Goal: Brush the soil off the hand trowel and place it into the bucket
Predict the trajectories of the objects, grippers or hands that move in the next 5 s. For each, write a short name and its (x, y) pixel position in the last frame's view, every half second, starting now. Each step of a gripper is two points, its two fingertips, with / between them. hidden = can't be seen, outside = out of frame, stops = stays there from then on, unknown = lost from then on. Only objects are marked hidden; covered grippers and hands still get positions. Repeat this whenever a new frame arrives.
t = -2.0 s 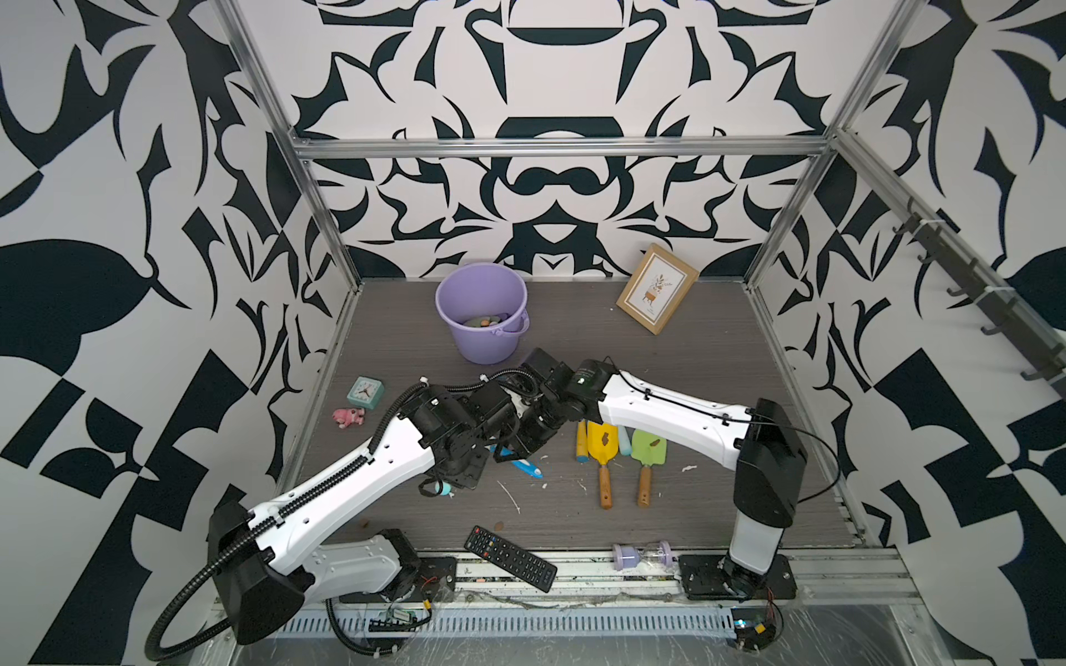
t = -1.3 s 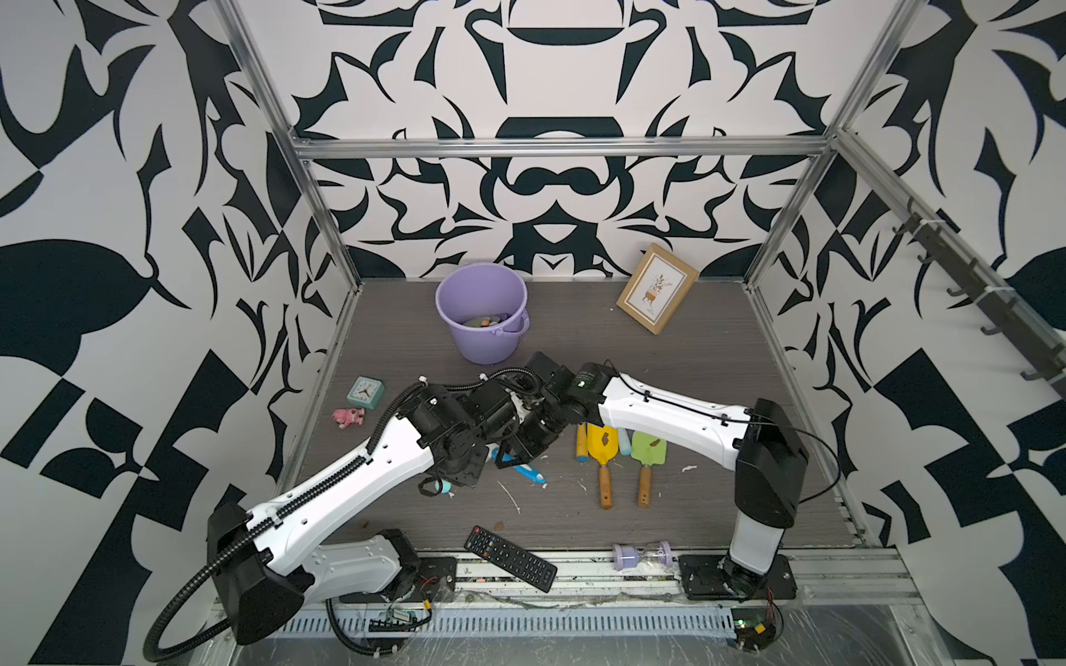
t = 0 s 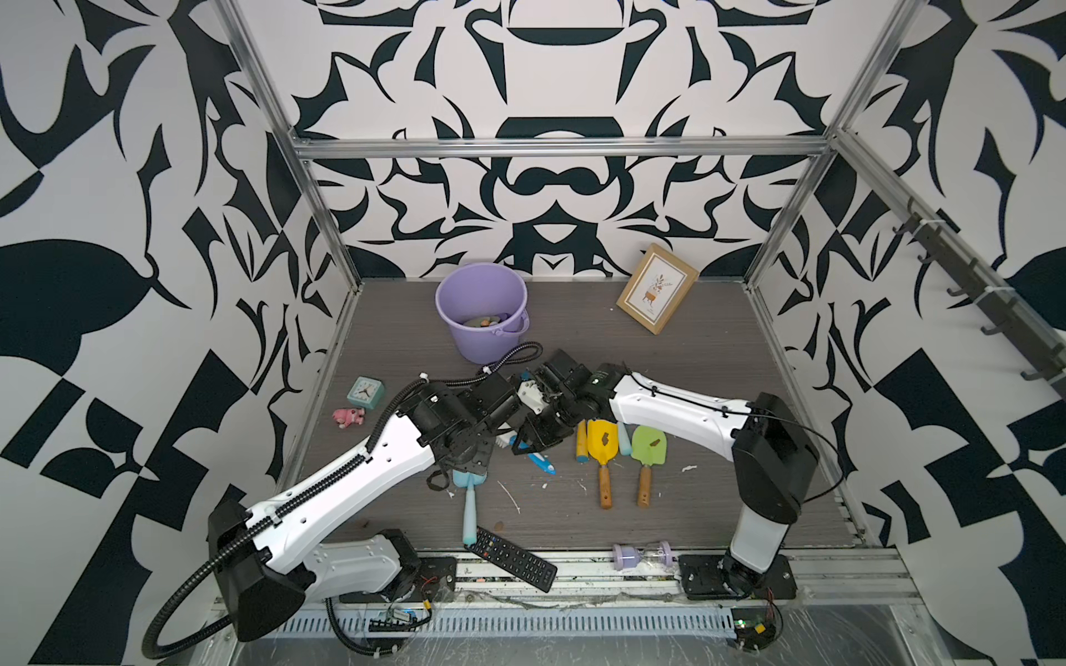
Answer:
light blue trowel: (470, 496) (468, 502) (466, 500) (461, 492) (470, 461) (484, 443) stops
blue-handled white brush: (521, 443) (532, 436) (532, 438) (531, 440) (542, 437) (557, 427) (556, 423) (544, 431) (540, 424) (535, 422) (529, 427)
left gripper: (476, 480)/(463, 478) (475, 515)/(461, 514) (473, 527)/(460, 526) (471, 528)/(457, 528) (476, 501)/(462, 500) (484, 480)/(470, 476) (483, 478)/(470, 474) (481, 474)/(468, 469) stops
right gripper: (518, 451)/(525, 443) (533, 447)/(540, 439) (535, 449)/(542, 441) (536, 452)/(543, 443) (542, 448)/(549, 440) (554, 438)/(561, 429) (555, 435)/(562, 426) (545, 441)/(552, 432) (542, 434)/(548, 426) (536, 432)/(543, 424) (530, 437)/(537, 429)

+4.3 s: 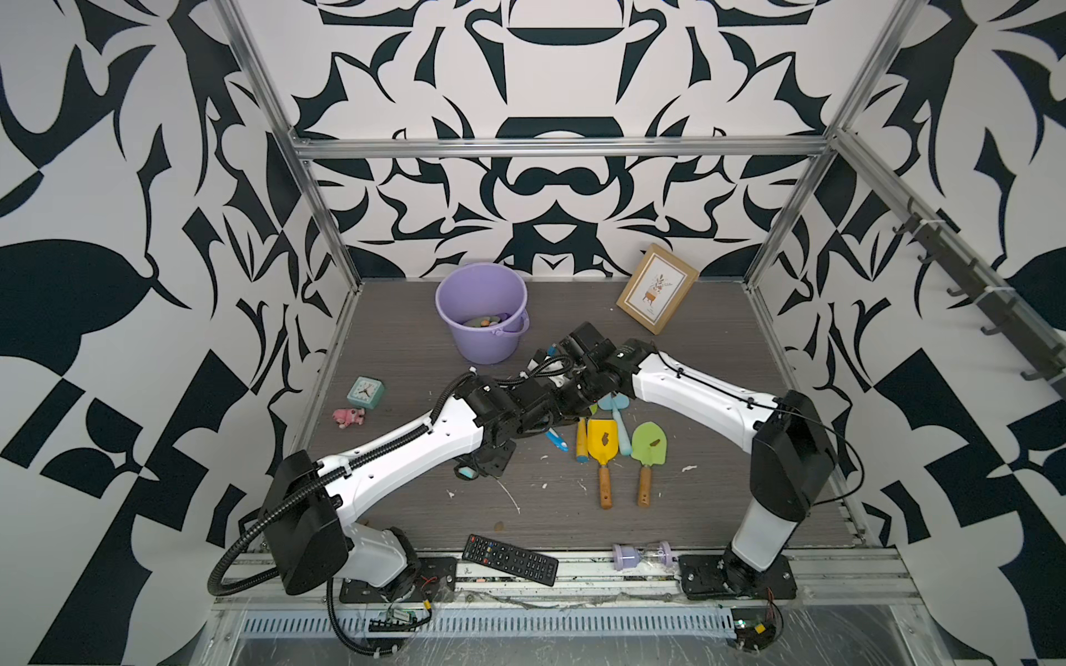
light blue trowel: (483, 435) (483, 435) (483, 435) (483, 435) (483, 434) (483, 432) (481, 421) (482, 420) (483, 422) (486, 411) (494, 415)
blue-handled white brush: (538, 416) (530, 431) (527, 422) (530, 415) (534, 412) (533, 414) (545, 424) (542, 416) (525, 418) (531, 440) (546, 414)
left gripper: (481, 470)/(468, 465) (481, 468)/(468, 463) (481, 467)/(468, 462) (481, 466)/(468, 461) (482, 466)/(468, 461) (483, 464)/(469, 459) (489, 455)/(476, 452) (489, 453)/(477, 448) (487, 455)/(475, 450) (498, 447)/(485, 445) (504, 451)/(492, 448)
right gripper: (540, 426)/(546, 418) (531, 441)/(538, 433) (529, 432)/(536, 423) (532, 425)/(539, 416) (536, 422)/(543, 414) (535, 424)/(542, 415) (546, 434)/(552, 425) (543, 426)/(550, 417) (527, 428)/(534, 420) (531, 450)/(538, 441) (547, 425)/(553, 416)

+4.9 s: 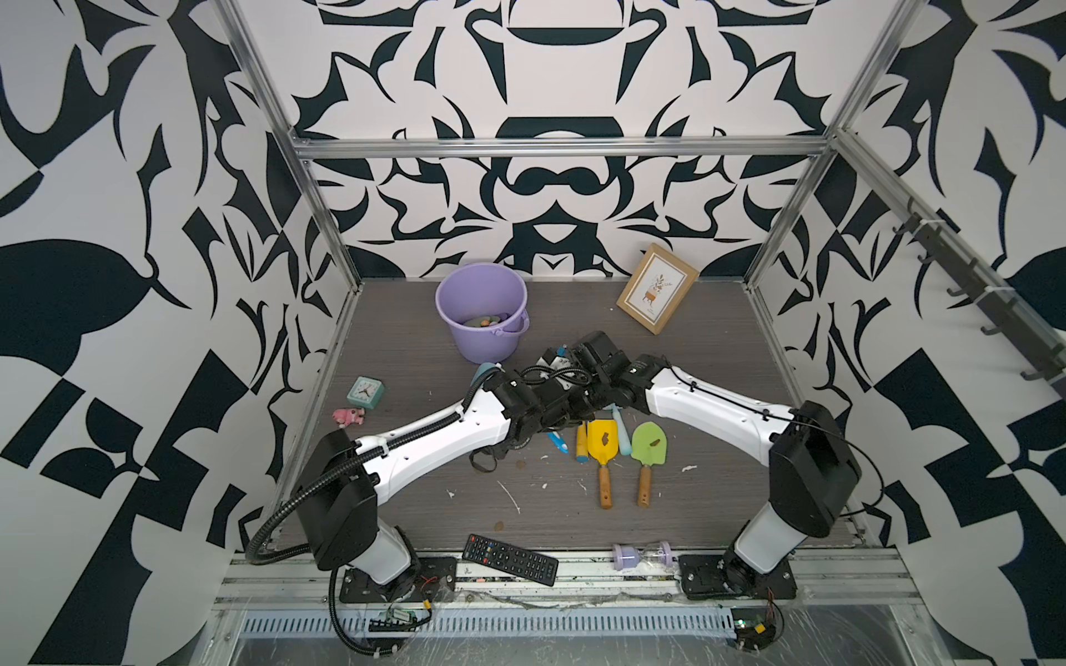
light blue trowel: (490, 411) (509, 430) (511, 422) (507, 412) (504, 415) (501, 418) (500, 420) (472, 392) (443, 343) (444, 311) (472, 289)
blue-handled white brush: (540, 416) (571, 406) (571, 396) (547, 402) (542, 422) (533, 421) (533, 429) (549, 430) (561, 433) (553, 425) (560, 417)
left gripper: (501, 448)/(488, 446) (514, 463)/(508, 456) (516, 450)/(513, 441) (513, 437)/(511, 429) (510, 440)/(509, 432) (507, 442)/(506, 434) (505, 444)/(505, 436) (482, 422)/(482, 412) (460, 382)/(458, 370) (458, 351)/(455, 338) (476, 318)/(468, 311)
right gripper: (541, 426)/(548, 418) (569, 418)/(573, 408) (569, 409)/(571, 400) (544, 414)/(546, 405) (539, 433)/(541, 424) (530, 432)/(533, 424) (529, 439)/(533, 431) (546, 441)/(550, 433) (559, 445)/(563, 436) (548, 438)/(552, 428) (555, 430)/(558, 420)

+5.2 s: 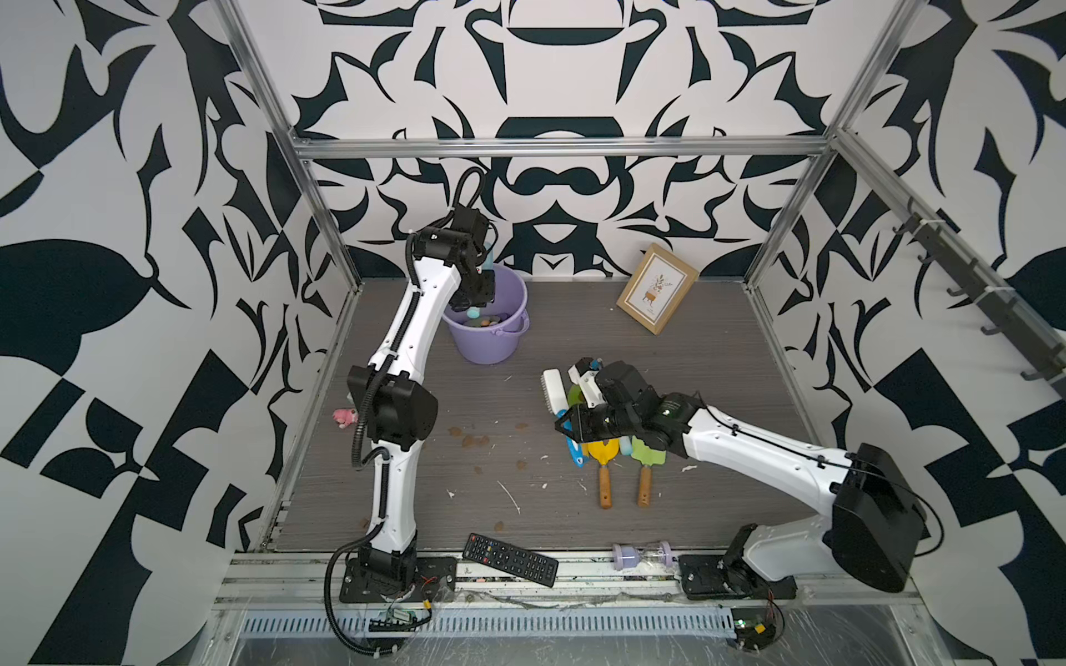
light blue trowel: (483, 283) (483, 296) (480, 296) (476, 312) (473, 321) hidden hidden (473, 323) stops
blue-handled white brush: (563, 415) (566, 413) (566, 413) (566, 411) (570, 412) (574, 418) (574, 424) (573, 430) (575, 431) (587, 421) (616, 417)
left gripper: (483, 306)/(473, 303) (483, 318)/(471, 315) (476, 318)/(465, 315) (486, 320)/(467, 317) (507, 341)/(492, 329) (547, 388)/(548, 360) (555, 398)/(559, 376) (563, 408)/(570, 392) (567, 413)/(576, 400) (562, 403)/(559, 378) (583, 442)/(568, 432)
right gripper: (558, 428)/(561, 418) (561, 426)/(565, 416) (561, 426)/(565, 416) (562, 425)/(566, 415) (565, 426)/(569, 416) (569, 433)/(574, 423) (568, 437)/(573, 428) (567, 441)/(572, 432) (569, 441)/(574, 432) (583, 432)/(588, 423) (612, 428)/(617, 418)

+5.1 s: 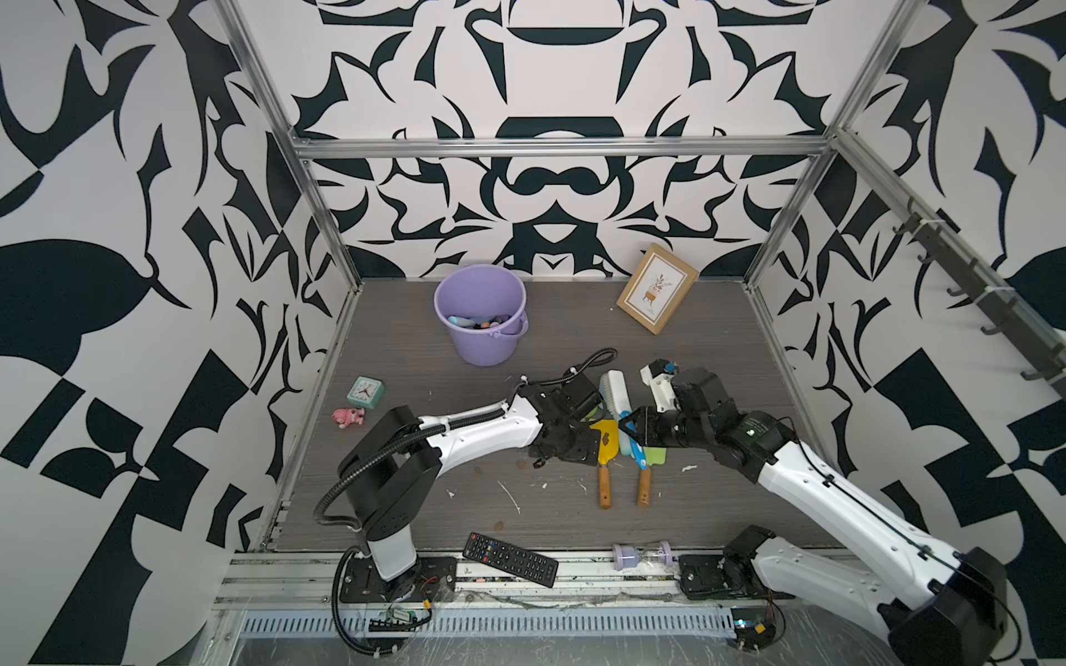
blue-handled white brush: (625, 416) (628, 416) (629, 416) (622, 421) (590, 437) (564, 445) (562, 441) (556, 436) (584, 427) (599, 411) (591, 388)
green trowel with yellow handle: hidden hidden hidden (553, 425) (527, 433) (514, 439) (510, 437) (510, 434) (515, 425) (536, 404) (531, 392)
left gripper: (591, 458)/(573, 455) (587, 453)/(574, 451) (575, 452)/(563, 448) (545, 453)/(534, 447) (517, 462)/(505, 455) (503, 467)/(492, 460) (498, 464)/(486, 458) (498, 463)/(487, 456) (507, 459)/(497, 452) (536, 438)/(537, 429) (531, 418)/(532, 410)
right gripper: (621, 428)/(626, 418) (623, 428)/(628, 418) (624, 428)/(629, 418) (618, 432)/(623, 423) (585, 446)/(590, 437) (559, 453)/(564, 444) (557, 449)/(562, 441) (551, 445)/(556, 436) (579, 435)/(584, 427) (597, 419)/(600, 411) (590, 398)/(592, 390)

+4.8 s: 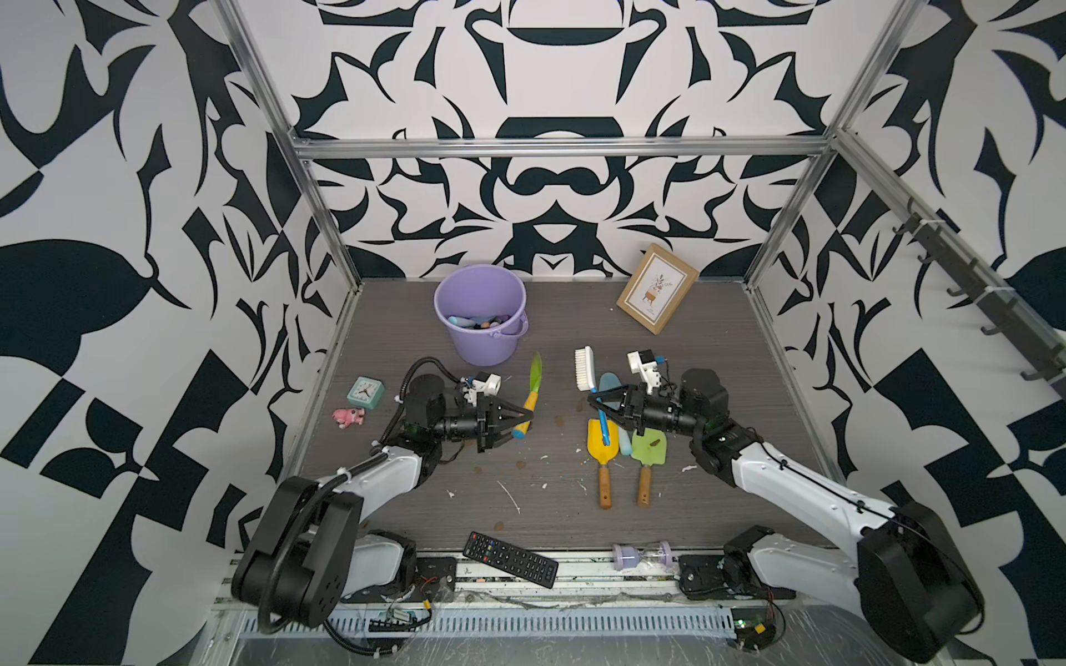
blue-handled white brush: (591, 393) (590, 380) (561, 389) (558, 407) (552, 394) (556, 414) (566, 417) (576, 411) (581, 408) (586, 410) (606, 416)
green trowel with yellow handle: (530, 395) (533, 388) (528, 384) (528, 387) (529, 392) (522, 362) (507, 334) (491, 310) (483, 309) (486, 314) (491, 316)
left gripper: (530, 421)/(531, 413) (532, 414)/(533, 405) (530, 410)/(530, 402) (531, 413)/(531, 404) (536, 419)/(536, 411) (529, 392)/(529, 383) (512, 366)/(512, 357) (495, 344)/(493, 334) (487, 338)/(484, 325) (487, 330)/(479, 306) (483, 330)/(476, 305)
right gripper: (591, 403)/(593, 395) (588, 392)/(589, 383) (558, 400)/(560, 392) (557, 417)/(558, 409) (551, 406)/(552, 397) (554, 426)/(556, 417) (564, 428)/(566, 420) (573, 422)/(576, 414) (578, 420)/(581, 411) (583, 421)/(586, 413) (601, 428)/(605, 420)

